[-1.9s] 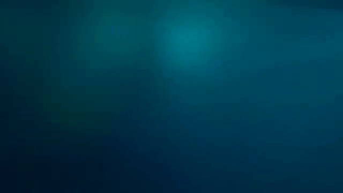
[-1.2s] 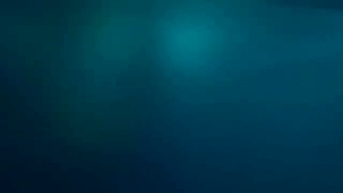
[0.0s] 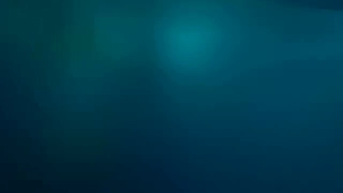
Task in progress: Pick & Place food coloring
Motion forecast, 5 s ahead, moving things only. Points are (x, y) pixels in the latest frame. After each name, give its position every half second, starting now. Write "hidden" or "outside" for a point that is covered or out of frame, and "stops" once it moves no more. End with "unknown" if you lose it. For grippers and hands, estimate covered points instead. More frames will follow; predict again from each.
teal plastic surface: (171, 96) (171, 96) (171, 96) (171, 96) (171, 96) (171, 96) (171, 96) (171, 96) (170, 103) (169, 106) (169, 106)

